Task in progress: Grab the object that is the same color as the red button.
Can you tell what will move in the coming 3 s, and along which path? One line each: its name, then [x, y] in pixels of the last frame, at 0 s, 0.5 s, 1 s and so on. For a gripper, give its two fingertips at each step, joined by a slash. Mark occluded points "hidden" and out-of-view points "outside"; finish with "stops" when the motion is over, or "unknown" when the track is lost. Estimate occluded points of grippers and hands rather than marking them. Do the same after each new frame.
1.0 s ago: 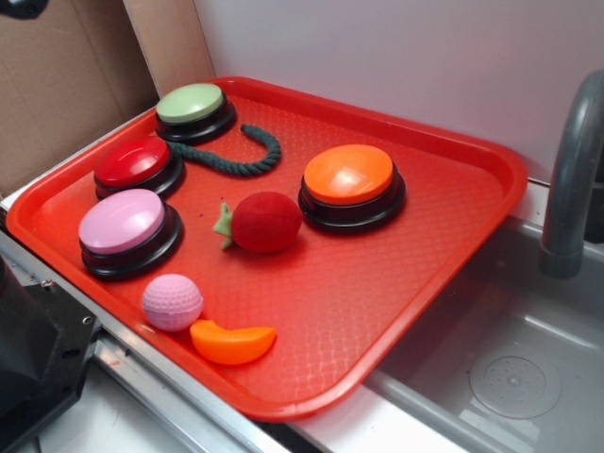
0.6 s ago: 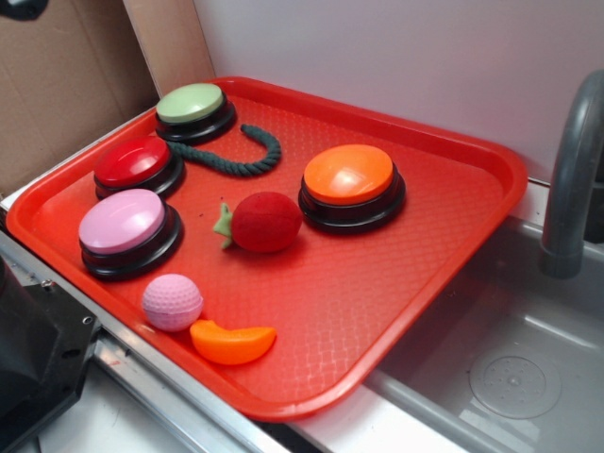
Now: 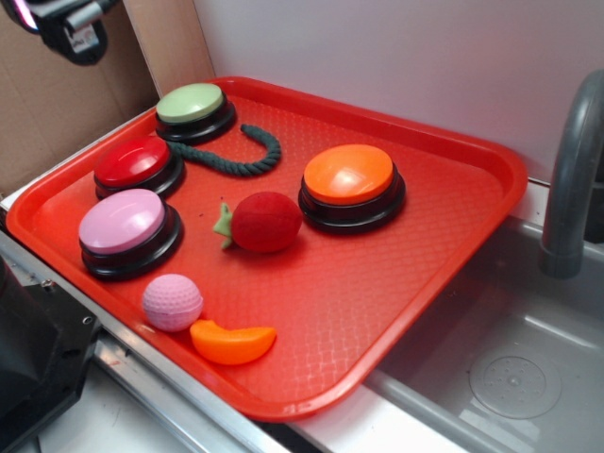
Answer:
red plush strawberry: [261, 223] [261, 223] [261, 223] [267, 228] [272, 231] [273, 230] [267, 225]
robot's right gripper: [49, 27]/[89, 49] [130, 83]/[168, 107] [195, 147]/[234, 175] [244, 199]/[280, 227] [262, 222]/[294, 247] [277, 226]/[299, 244] [227, 181]/[248, 197]

